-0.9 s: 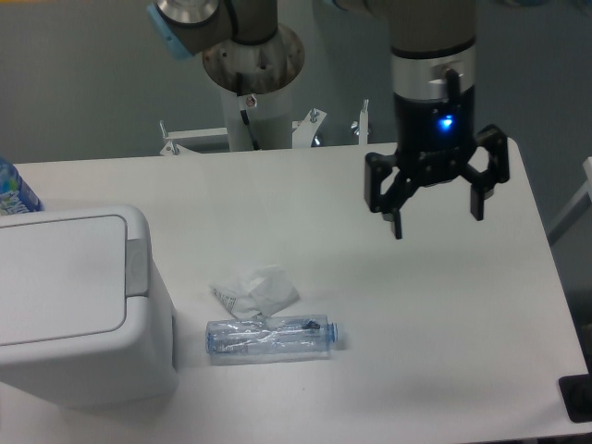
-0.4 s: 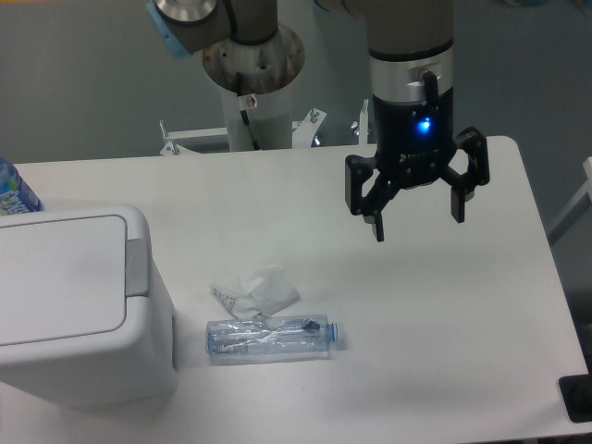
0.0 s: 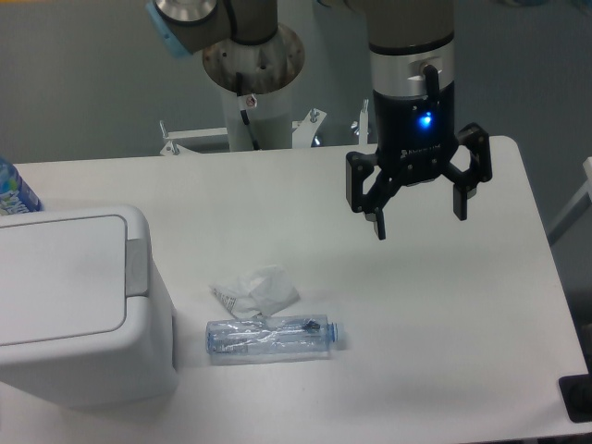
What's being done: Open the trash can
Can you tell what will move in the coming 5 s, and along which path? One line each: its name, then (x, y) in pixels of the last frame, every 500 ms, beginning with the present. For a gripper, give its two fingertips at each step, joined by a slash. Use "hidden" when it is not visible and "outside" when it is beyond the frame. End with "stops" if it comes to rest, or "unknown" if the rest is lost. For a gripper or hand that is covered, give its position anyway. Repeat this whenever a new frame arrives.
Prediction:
gripper: (458, 216)/(384, 233) (450, 231)/(376, 250) (402, 250)/(332, 269) (321, 270)/(248, 284) (244, 262)/(173, 269) (230, 260)/(159, 268) (223, 262)/(152, 269) (219, 265)/(148, 271) (215, 266)/(143, 271) stops

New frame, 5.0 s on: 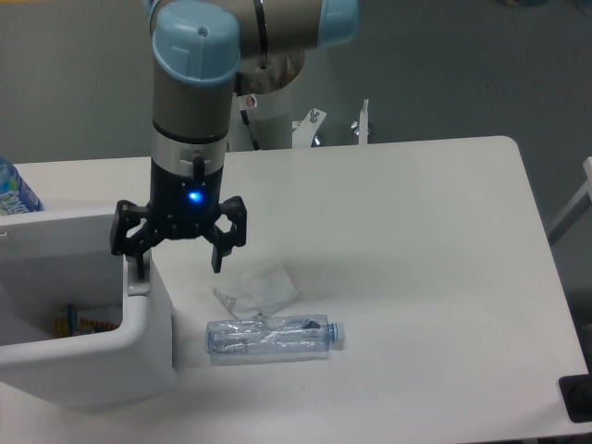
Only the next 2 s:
gripper: (213, 268)/(143, 274) (214, 267)/(143, 273) (275, 258)/(200, 266) (403, 216)/(330, 231) (463, 200)/(392, 218)

